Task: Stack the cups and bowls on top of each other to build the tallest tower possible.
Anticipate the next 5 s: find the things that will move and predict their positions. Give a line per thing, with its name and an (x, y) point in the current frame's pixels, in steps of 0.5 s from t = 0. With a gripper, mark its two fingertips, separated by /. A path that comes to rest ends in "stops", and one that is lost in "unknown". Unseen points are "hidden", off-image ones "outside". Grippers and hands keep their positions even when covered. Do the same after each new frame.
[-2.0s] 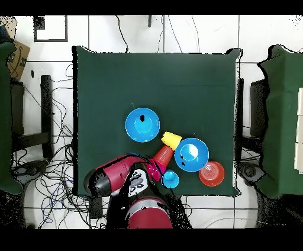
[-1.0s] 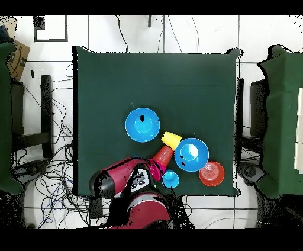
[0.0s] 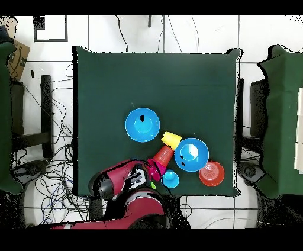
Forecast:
gripper: (120, 181)/(127, 178) (123, 179)/(123, 179) (123, 177)/(123, 177) (129, 166)/(129, 166) (141, 157)/(141, 157) (147, 142)/(147, 142) (149, 134)/(149, 134) (149, 130)/(149, 130) (150, 129)/(150, 129) (149, 131)/(149, 131) (148, 135)/(148, 135)

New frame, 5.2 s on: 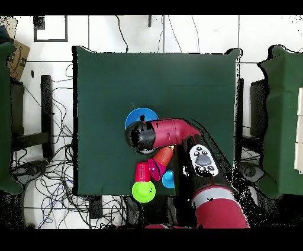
gripper: (148, 136)/(148, 136) (148, 136)/(148, 136) (149, 133)/(149, 133) (149, 131)/(149, 131) (150, 128)/(150, 128) (150, 125)/(150, 125) (150, 124)/(150, 124) (146, 125)/(154, 123) stops

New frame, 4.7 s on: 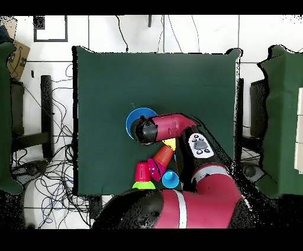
gripper: (145, 127)/(153, 125) (146, 124)/(155, 122) (151, 117)/(160, 115) (153, 117)/(162, 115) (158, 124)/(168, 123) (176, 132)/(186, 132) (184, 137)/(193, 136) (182, 138)/(191, 136) (180, 147)/(187, 140) (184, 145)/(187, 137) (187, 139)/(192, 130)

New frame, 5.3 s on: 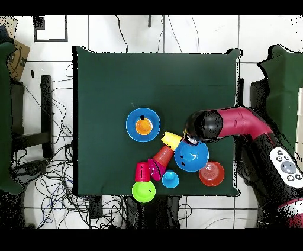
gripper: (189, 138)/(193, 130) (188, 138)/(192, 130) (190, 137)/(194, 129) (190, 137)/(194, 129) (189, 135)/(193, 128) (185, 138)/(189, 131) (184, 140)/(188, 133) (189, 137)/(193, 129) (193, 134)/(197, 126) (191, 145)/(195, 137) (193, 156)/(196, 148)

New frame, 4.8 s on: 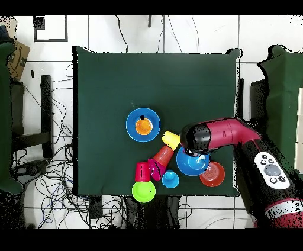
large blue bowl: (193, 159) (193, 160) (193, 160) (193, 160) (193, 160) (193, 159) (189, 165) (191, 169) (198, 182) (192, 177) (193, 173)
small blue cup: (170, 179) (170, 179) (170, 179) (170, 179) (170, 179) (170, 179) (169, 179) (171, 181) (166, 186) (167, 185) (167, 181)
small red bowl: (212, 174) (212, 174) (212, 174) (212, 174) (212, 174) (212, 174) (213, 175) (215, 176) (218, 177) stops
gripper: (192, 149)/(196, 140) (192, 157)/(195, 149) (188, 156)/(192, 148) (194, 153)/(198, 145) (202, 151)/(206, 142) (206, 161)/(211, 153) (202, 170)/(206, 162) (202, 171)/(206, 163) (203, 167)/(203, 166) (203, 166)/(203, 166) (203, 162)/(203, 162)

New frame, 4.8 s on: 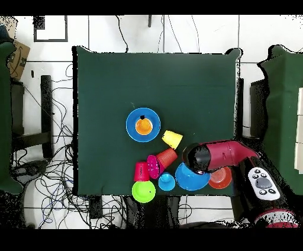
large blue bowl: (193, 175) (194, 169) (195, 166) (191, 163) (183, 155) (173, 149) (156, 146) (143, 147) (138, 157) stops
gripper: (202, 162)/(202, 162) (207, 159)/(207, 159) (209, 156)/(209, 156) (204, 153)/(204, 153) (198, 146)/(198, 146) (193, 140)/(193, 140) (174, 137)/(174, 137) (160, 142)/(160, 142) (155, 155)/(155, 155) stops

